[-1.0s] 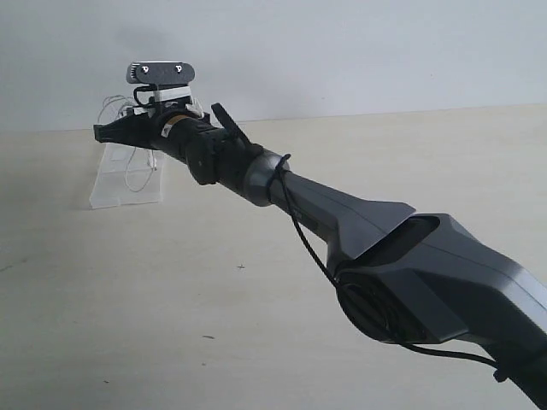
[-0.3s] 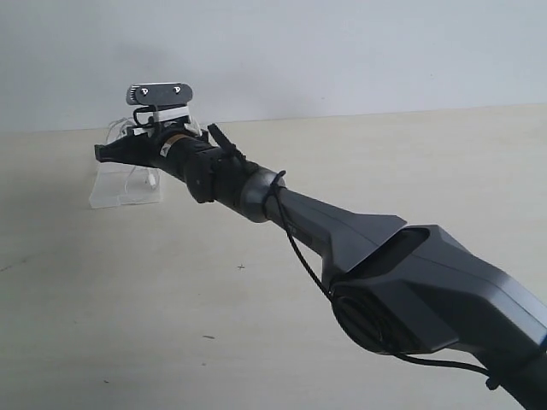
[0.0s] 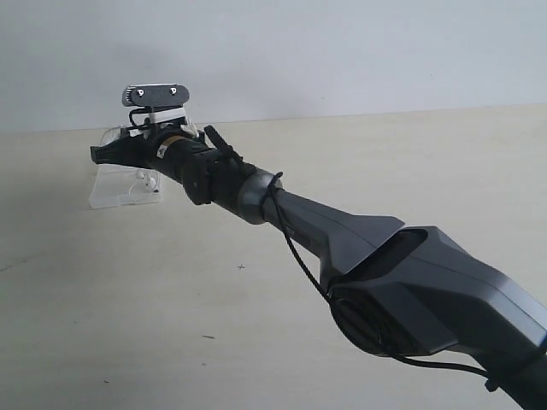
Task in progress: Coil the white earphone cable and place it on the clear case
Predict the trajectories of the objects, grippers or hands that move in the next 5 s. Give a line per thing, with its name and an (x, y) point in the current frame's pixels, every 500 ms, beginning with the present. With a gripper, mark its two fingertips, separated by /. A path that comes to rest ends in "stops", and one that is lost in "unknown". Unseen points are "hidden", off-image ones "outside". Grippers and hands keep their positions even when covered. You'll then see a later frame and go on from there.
white earphone cable: (131, 161) (129, 165) (121, 173) stops
robot's right gripper: (123, 133)/(132, 132) (112, 132)/(141, 131) (112, 135)/(142, 137) (138, 107)/(138, 107) (36, 66)/(36, 66) (48, 52)/(49, 52) outside outside outside outside outside

